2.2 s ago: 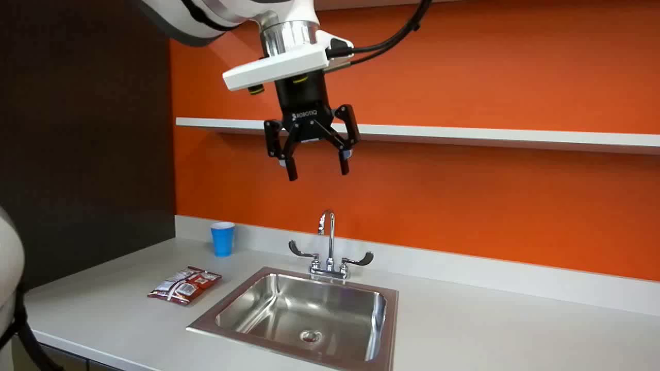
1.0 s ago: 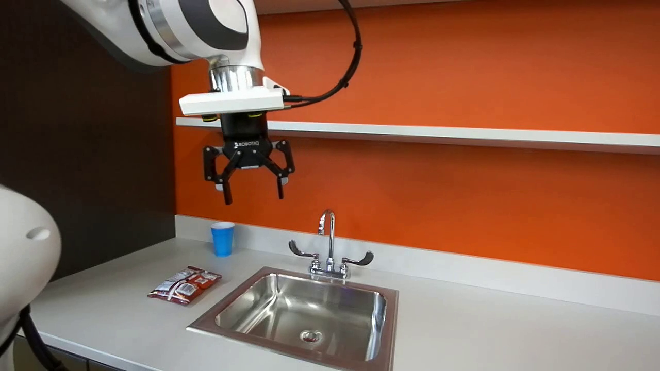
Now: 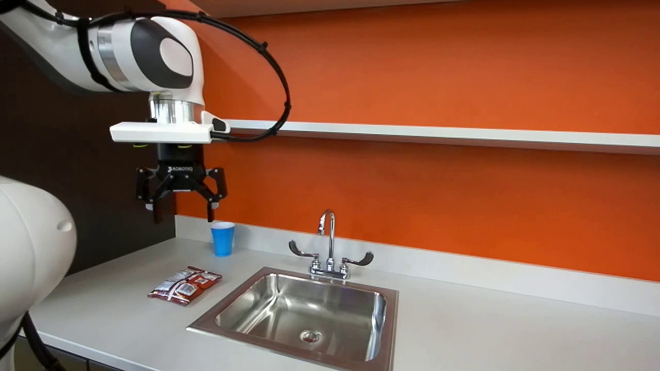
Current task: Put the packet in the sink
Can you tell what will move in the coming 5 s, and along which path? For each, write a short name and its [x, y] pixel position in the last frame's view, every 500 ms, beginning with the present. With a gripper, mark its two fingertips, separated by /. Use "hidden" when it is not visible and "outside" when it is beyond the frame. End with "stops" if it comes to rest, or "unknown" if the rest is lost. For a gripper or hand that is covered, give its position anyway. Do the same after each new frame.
gripper: [212, 220]/[164, 223] [199, 237]/[153, 240] [201, 249]/[160, 252] [198, 259]/[160, 261] [199, 263]/[164, 264] [199, 263]/[165, 264] [199, 263]/[165, 264] [189, 270]/[155, 271] [184, 278]/[150, 278] [191, 281]/[158, 280] [195, 285]/[163, 284]

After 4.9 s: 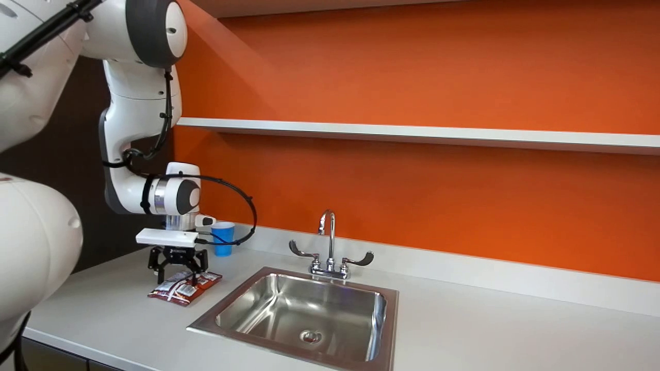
red and white snack packet: [185, 285] [185, 285] [186, 281] [187, 276] [188, 271] [195, 258] [210, 253] [236, 263] [261, 272] [279, 288] [280, 306]
gripper: [195, 284]/[163, 283] [192, 287]/[173, 286] [187, 278]/[185, 278] [187, 277]/[187, 277] [185, 268]/[185, 268] [190, 252]/[190, 252] [204, 247]/[203, 247] [228, 255]/[228, 255] [258, 269]/[257, 269] [277, 283]/[277, 282] [277, 307]/[276, 307]

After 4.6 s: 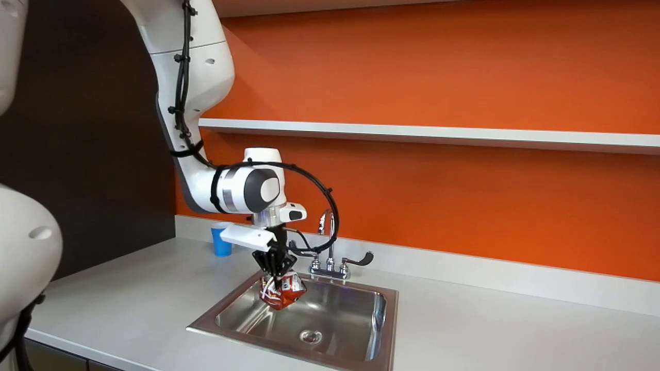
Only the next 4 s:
red and white snack packet: [283, 291] [279, 310] [276, 328] [277, 331] stops
gripper: [278, 287]/[278, 287] [276, 312]/[276, 312] [272, 332]/[271, 332] [272, 338]/[271, 338] [274, 339]/[270, 338] [277, 323]/[257, 318] [272, 297]/[245, 294] [248, 283]/[218, 281] [225, 272]/[193, 271]

